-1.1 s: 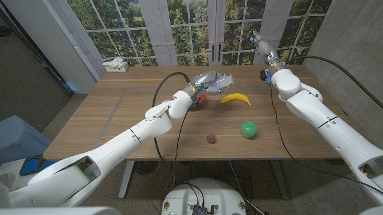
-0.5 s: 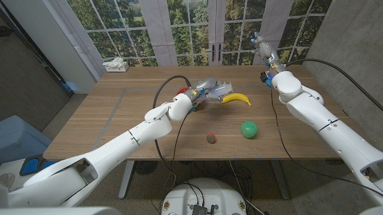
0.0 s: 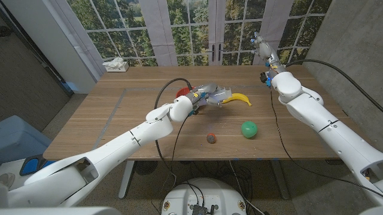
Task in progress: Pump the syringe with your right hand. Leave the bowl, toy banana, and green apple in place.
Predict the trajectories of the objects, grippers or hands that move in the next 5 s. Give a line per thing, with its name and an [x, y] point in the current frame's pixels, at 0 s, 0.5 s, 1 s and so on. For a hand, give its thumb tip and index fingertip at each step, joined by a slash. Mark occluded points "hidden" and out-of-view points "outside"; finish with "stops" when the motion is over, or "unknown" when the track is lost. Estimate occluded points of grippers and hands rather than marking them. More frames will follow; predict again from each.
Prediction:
large clear plastic syringe: [213, 98] [213, 102] [213, 106] [212, 109] [212, 110] [214, 110] [215, 109] stops
left robot hand: [220, 106]/[219, 93] [220, 110]/[218, 98] [219, 115]/[217, 102] [219, 118]/[217, 105] [218, 119]/[218, 107] [220, 121]/[220, 107] [222, 118]/[223, 102] [224, 115]/[226, 96] [229, 105]/[226, 84] [226, 92]/[220, 75] [216, 80]/[211, 67]

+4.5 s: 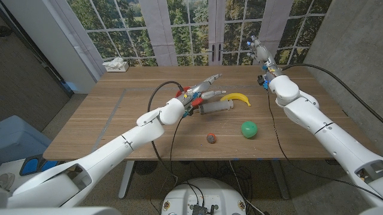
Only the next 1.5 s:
left robot hand: [226, 92]/[220, 75] [216, 80]/[211, 67] [205, 69]/[200, 60] [193, 65]/[190, 59]
right robot hand: [248, 54]/[253, 36] [248, 57]/[256, 40] [249, 60]/[259, 43] [250, 63]/[262, 46]

